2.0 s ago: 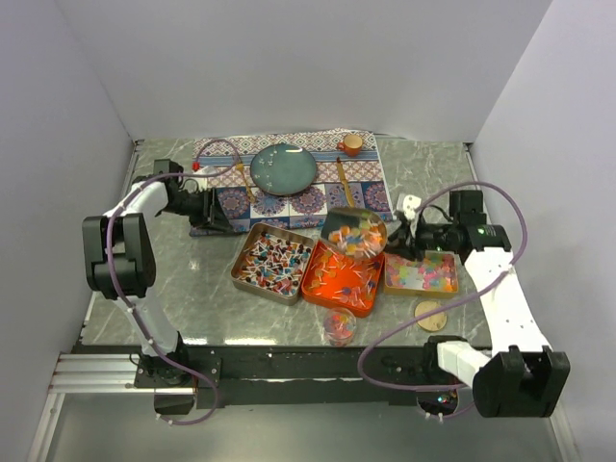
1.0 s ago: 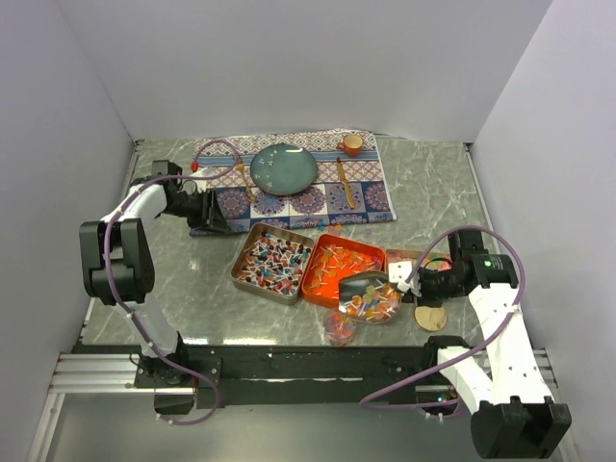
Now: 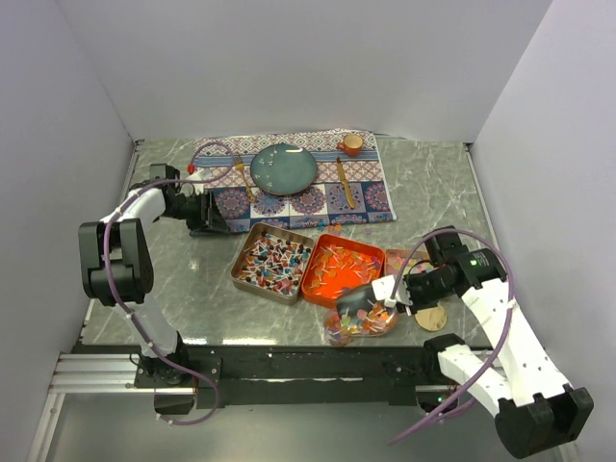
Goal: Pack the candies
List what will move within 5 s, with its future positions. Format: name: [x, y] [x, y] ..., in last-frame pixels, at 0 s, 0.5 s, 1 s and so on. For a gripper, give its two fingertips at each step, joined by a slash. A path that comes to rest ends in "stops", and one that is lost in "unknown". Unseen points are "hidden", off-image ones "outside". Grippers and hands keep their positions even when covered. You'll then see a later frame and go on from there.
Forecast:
metal scoop: [371, 310] [371, 303] [370, 293] [368, 281] [350, 241] [322, 242] [298, 248] [286, 257] [279, 258] [289, 244] [290, 240]
robot's left gripper: [224, 231]/[230, 229] [228, 224]/[233, 221] [231, 219]/[236, 216] [231, 217]/[237, 213] [229, 226]/[235, 223] [220, 218]/[227, 214] [207, 228]/[215, 222] [203, 234]/[212, 227] [202, 230]/[210, 223] [200, 232]/[208, 226] [204, 242]/[204, 242]
robot's right gripper: [400, 305]/[398, 298] [402, 296]/[400, 289] [402, 292]/[399, 286] [405, 281]/[402, 274] [378, 234]/[378, 227] [326, 227]/[324, 221] [315, 231]/[312, 225] [301, 245]/[298, 239] [306, 253]/[306, 247] [319, 255]/[319, 249] [323, 229]/[322, 223]

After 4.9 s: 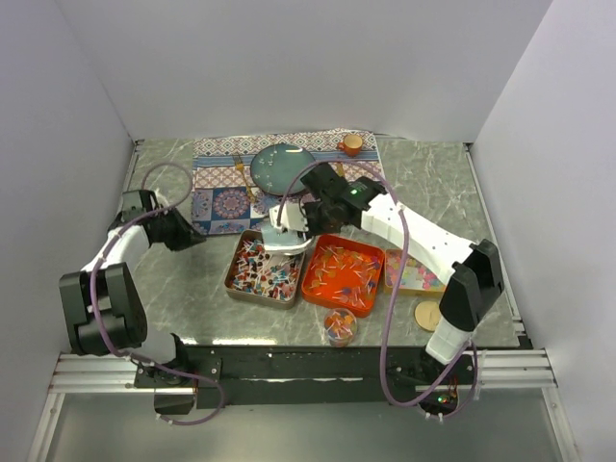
metal scoop: [288, 237] [291, 257] [278, 270] [270, 280] [272, 269] [280, 275] [310, 265] [348, 281] [369, 291] [363, 298] [363, 282]
robot's left gripper: [203, 239]/[204, 238] [213, 271]/[213, 271] [220, 279]/[220, 279] [221, 278]/[221, 278] [220, 266]/[220, 265] [224, 260]/[226, 257] [219, 240]/[222, 236] [214, 235]/[218, 230] [211, 232]/[215, 227] stops
robot's right gripper: [321, 229]/[319, 222] [313, 237]/[310, 231] [300, 247]/[297, 241] [291, 271]/[289, 266] [304, 267]/[303, 261] [312, 278]/[311, 272] [353, 246]/[353, 239] [399, 283]/[397, 276] [406, 278]/[403, 271] [397, 282]/[393, 276] [400, 274]/[396, 268]

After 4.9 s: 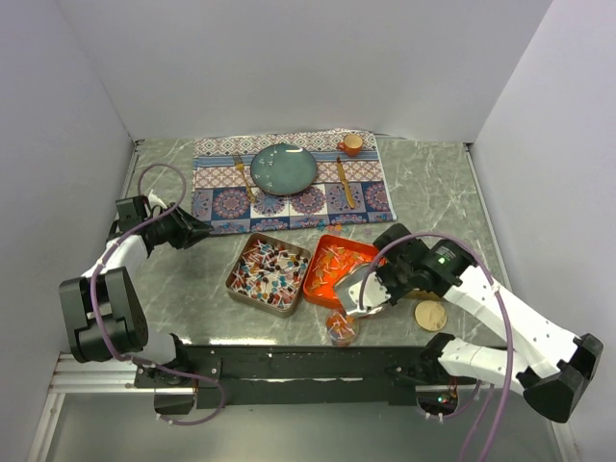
metal scoop: [363, 291] [368, 218] [421, 175] [422, 194] stops
robot's left gripper: [209, 233]/[212, 227] [209, 229]/[213, 222] [202, 215]/[208, 209] [211, 208]/[218, 201] [248, 211]/[256, 214] [282, 279]/[282, 279] [290, 289]/[293, 303] [293, 283]/[298, 301] [290, 277]/[297, 293] [289, 272]/[296, 288] [287, 272]/[295, 287]
robot's right gripper: [398, 275]/[394, 269] [401, 228]/[403, 222] [430, 192]/[436, 190] [432, 205]/[448, 203] [432, 240]/[447, 223] [439, 305]/[438, 285] [443, 329]/[433, 297] [431, 330]/[420, 300] [430, 329]/[418, 300] [434, 332]/[423, 302] [433, 332]/[424, 302]

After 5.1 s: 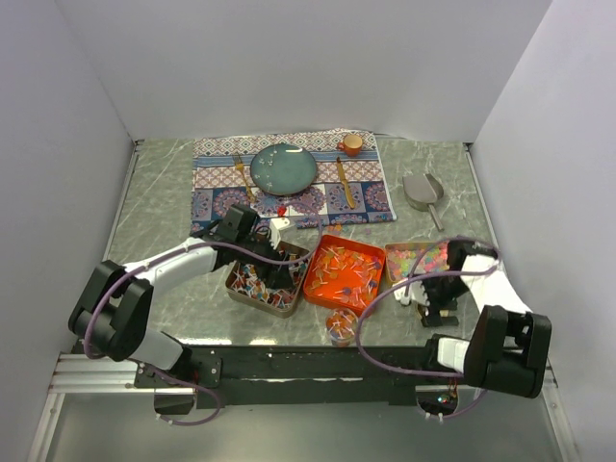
round gold lid: [431, 312] hidden hidden [346, 327] [345, 327] [346, 328] [347, 328] [352, 331] [342, 319] stops
robot's left gripper: [287, 272]/[295, 287] [271, 250]/[282, 261] [244, 227]/[258, 237] [241, 238]/[256, 249] [241, 239]/[256, 250] [241, 240]/[256, 251] [241, 241]/[256, 251] [241, 240]/[256, 252] [255, 266]/[264, 284] [282, 302]/[282, 302] [314, 326]/[314, 326]
robot's right gripper: [433, 325]/[424, 296] [402, 296]/[384, 266] [348, 321]/[322, 298] [356, 337]/[328, 317] [354, 333]/[327, 313] [355, 336]/[328, 317] [355, 340]/[328, 318] [351, 348]/[331, 319] [334, 334]/[325, 303] [333, 333]/[330, 300] [333, 332]/[333, 299]

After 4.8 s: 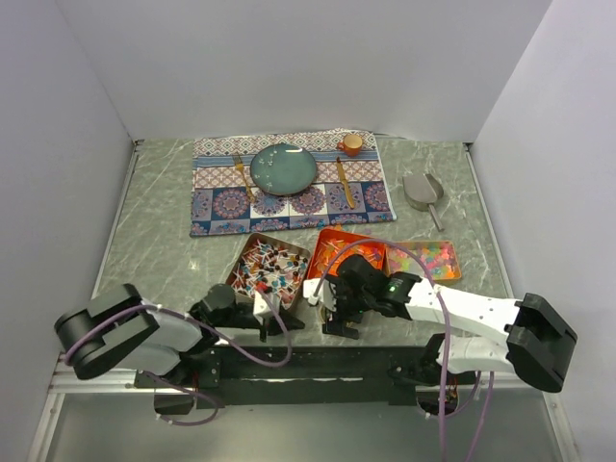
round gold lid: [339, 315] [341, 314] [343, 314] [344, 314] [345, 313] [344, 312] [344, 312] [344, 312] [350, 315] [356, 320] [355, 322]
clear candy jar: hidden hidden hidden hidden [344, 318] [344, 318] [344, 318] [344, 318] [349, 320] [355, 325] [354, 327]
robot's left gripper: [305, 326]/[305, 326] [327, 314]/[327, 314] [335, 309]/[335, 309] [341, 309]/[341, 309] [348, 308]/[348, 308] [319, 279]/[333, 310] [316, 299]/[328, 330] [326, 314]/[336, 345] [339, 307]/[352, 337] [348, 314]/[359, 342] [350, 315]/[361, 343]
robot's right gripper: [333, 332]/[332, 299] [334, 332]/[335, 299] [330, 330]/[333, 297] [341, 331]/[345, 298] [354, 328]/[360, 294] [359, 299]/[371, 267] [360, 258]/[381, 230] [362, 247]/[384, 223] [364, 280]/[374, 250] [373, 327]/[357, 295] [367, 333]/[348, 303]

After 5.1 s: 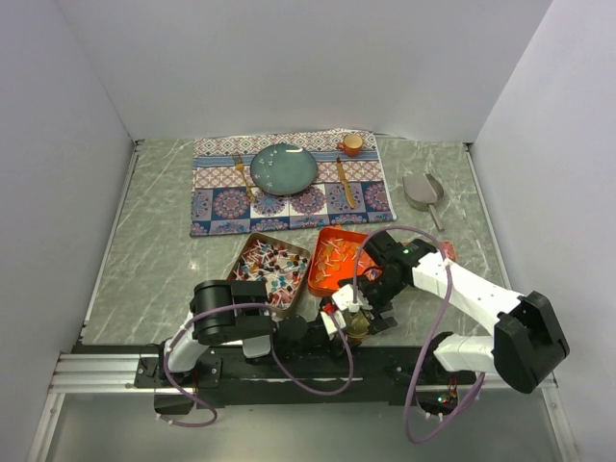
robot's left gripper: [350, 315]/[361, 343] [351, 313]/[361, 341] [349, 306]/[362, 333] [349, 308]/[361, 334] [349, 308]/[362, 335] [351, 310]/[363, 337] [352, 310]/[363, 337] [352, 310]/[363, 337] [353, 309]/[365, 335] stops
robot's right gripper: [367, 333]/[347, 304] [382, 335]/[363, 305] [394, 319]/[379, 288] [366, 320]/[346, 292] [368, 328]/[347, 301] [384, 333]/[367, 302] [378, 319]/[366, 287] [369, 325]/[347, 298] [370, 330]/[349, 305] [381, 328]/[363, 299] [407, 331]/[392, 302]

